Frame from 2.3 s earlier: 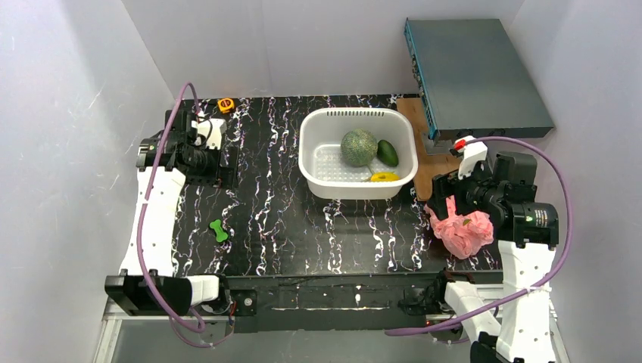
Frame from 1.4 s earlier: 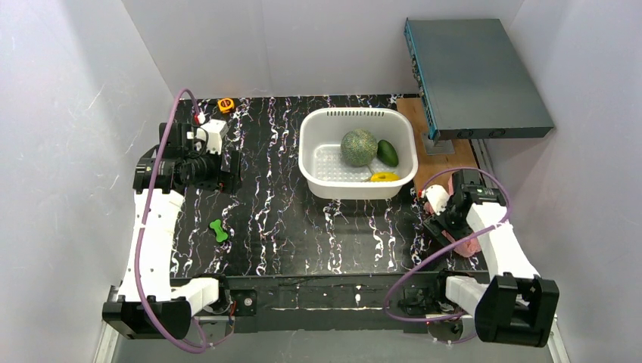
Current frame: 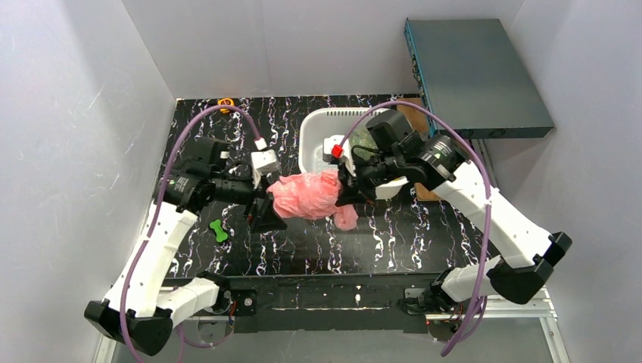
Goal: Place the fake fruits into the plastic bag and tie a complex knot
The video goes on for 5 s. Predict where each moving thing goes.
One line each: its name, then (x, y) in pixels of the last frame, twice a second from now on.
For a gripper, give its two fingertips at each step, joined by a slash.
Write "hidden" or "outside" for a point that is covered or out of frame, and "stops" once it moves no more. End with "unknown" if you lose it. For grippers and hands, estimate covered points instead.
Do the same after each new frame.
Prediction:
pink plastic bag: (312, 197) (303, 175) (305, 178) (304, 188) (292, 203) (282, 192) (286, 184) (292, 199) (294, 226) (322, 232) (310, 242)
robot's left gripper: (281, 199)/(288, 226) (252, 186)/(252, 186) (242, 181)/(242, 181) (245, 187)/(245, 187) (249, 175)/(249, 175) (246, 166)/(246, 166) (229, 153)/(229, 153) (247, 171)/(247, 171) (254, 173)/(254, 173) (240, 168)/(254, 188) (273, 180)/(276, 202)
robot's right gripper: (335, 203)/(335, 203) (353, 182)/(353, 182) (354, 179)/(362, 158) (326, 166)/(332, 136) (295, 201)/(295, 173) (348, 200)/(348, 200) (380, 212)/(380, 212) (336, 178)/(343, 149) (261, 198)/(267, 174) (326, 213)/(326, 213) (330, 218)/(330, 218)

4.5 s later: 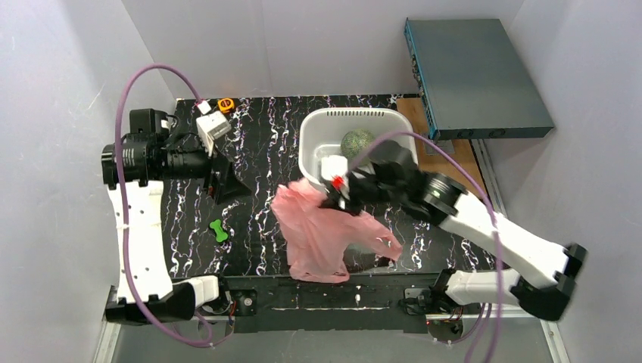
pink plastic bag: (325, 233) (309, 242) (312, 239) (316, 234) (319, 229) (316, 216) (318, 209) (322, 204) (326, 200) (309, 131) (315, 155)
robot's left gripper: (238, 169)/(253, 192) (269, 176)/(274, 197) (277, 200)/(280, 224) (274, 217)/(274, 217) (250, 201)/(250, 201) (251, 194)/(251, 194) (249, 192)/(249, 192) (252, 187)/(252, 187) (244, 165)/(244, 165) (216, 84)/(216, 84) (229, 173)/(246, 195)
robot's right gripper: (318, 205)/(318, 205) (330, 219)/(330, 219) (333, 214)/(333, 214) (349, 210)/(349, 210) (371, 217)/(371, 217) (356, 217)/(362, 189) (365, 206)/(374, 176) (343, 191)/(343, 182) (367, 161)/(367, 161) (349, 74)/(349, 74) (354, 218)/(354, 218)

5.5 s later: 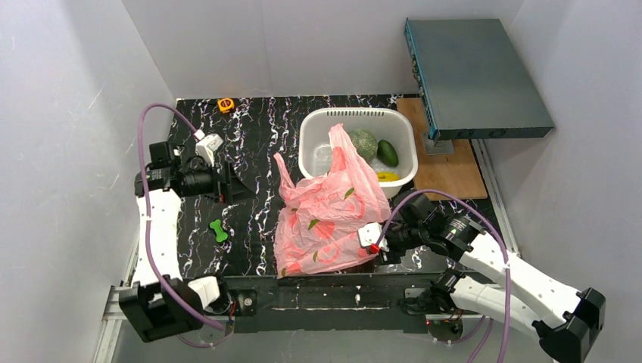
pink plastic bag: (329, 216) (332, 218) (333, 219) (333, 220) (329, 221) (316, 213) (290, 175) (272, 141) (241, 161) (249, 178) (265, 195)
robot's left gripper: (240, 190)/(256, 196) (266, 177)/(282, 179) (295, 155)/(310, 161) (269, 175)/(270, 202) (283, 205)/(273, 228) (255, 210)/(255, 210) (243, 168)/(243, 168) (241, 146)/(241, 146) (245, 154)/(245, 154) (249, 171)/(249, 171) (267, 223)/(267, 223)
robot's right gripper: (371, 261)/(366, 241) (382, 252)/(384, 230) (375, 223)/(384, 202) (364, 226)/(369, 205) (370, 232)/(375, 209) (357, 214)/(364, 193) (348, 199)/(354, 173) (329, 189)/(332, 157) (329, 168)/(335, 135) (330, 175)/(330, 142) (339, 180)/(337, 148)

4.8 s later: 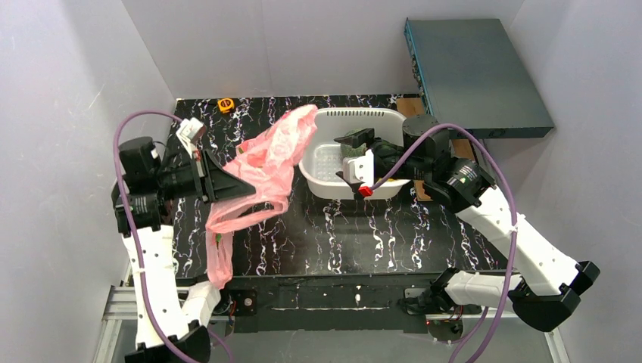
pink plastic bag: (261, 176) (273, 229) (271, 235) (270, 236) (273, 232) (276, 223) (264, 223) (246, 218) (241, 198) (252, 190) (251, 197)
robot's left gripper: (257, 192)/(257, 192) (269, 231)/(269, 231) (270, 237)/(270, 237) (271, 235)/(271, 235) (272, 216)/(272, 216) (267, 184)/(267, 184) (261, 185)/(261, 185) (246, 185)/(246, 185) (196, 163)/(222, 160) (204, 173)/(230, 180) (227, 185)/(227, 185)
robot's right gripper: (335, 173)/(334, 141) (340, 197)/(333, 166) (338, 209)/(328, 179) (334, 211)/(322, 182) (352, 199)/(352, 199) (365, 215)/(361, 193) (319, 206)/(320, 175) (253, 216)/(253, 183) (245, 165)/(245, 165) (251, 157)/(251, 157) (232, 156)/(232, 156)

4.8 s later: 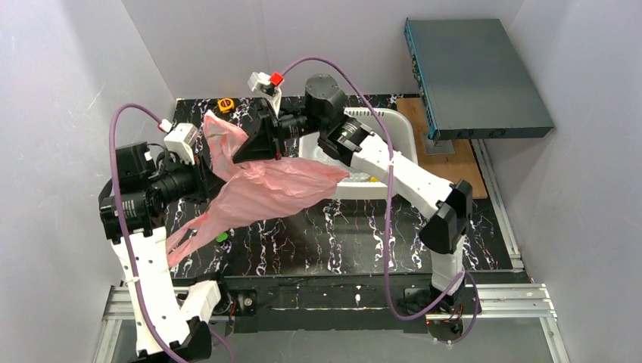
pink plastic bag: (259, 189) (243, 206) (239, 201) (243, 206) (257, 198) (269, 200) (283, 195) (292, 199) (293, 204) stops
robot's left gripper: (226, 183)/(228, 184) (223, 190)/(223, 190) (227, 192)/(227, 192) (233, 190)/(233, 190) (240, 190)/(240, 190) (230, 197)/(230, 197) (207, 206)/(207, 206) (231, 198)/(231, 198) stops
robot's right gripper: (233, 157)/(233, 157) (242, 125)/(242, 125) (266, 139)/(278, 133) (284, 176)/(296, 172) (254, 185)/(271, 180) (325, 177)/(325, 177) (362, 166)/(362, 166) (341, 175)/(347, 163) (350, 132)/(361, 117) (361, 146)/(371, 134) (350, 151)/(358, 139)

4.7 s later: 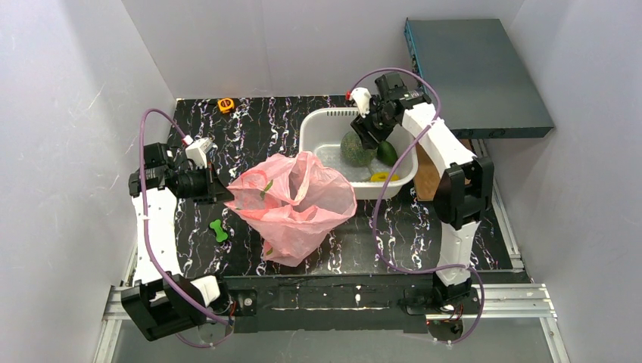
round green melon: (358, 147) (355, 147) (353, 146) (352, 146) (348, 147) (343, 148) (342, 148) (341, 143) (339, 135) stops
robot's left gripper: (234, 197)/(234, 197) (236, 199)/(236, 199) (235, 197)/(235, 197) (234, 196)/(234, 196) (234, 196)/(234, 196) (234, 195)/(234, 195) (234, 193)/(234, 193) (233, 190)/(236, 190) (230, 152)/(250, 172) (278, 174)/(271, 209) (292, 180)/(280, 206)
robot's right gripper: (363, 148)/(374, 135) (345, 151)/(352, 139) (348, 144)/(355, 133) (377, 171)/(379, 161) (373, 170)/(374, 157) (373, 174)/(373, 172) (369, 166)/(369, 166) (361, 142)/(361, 142) stops

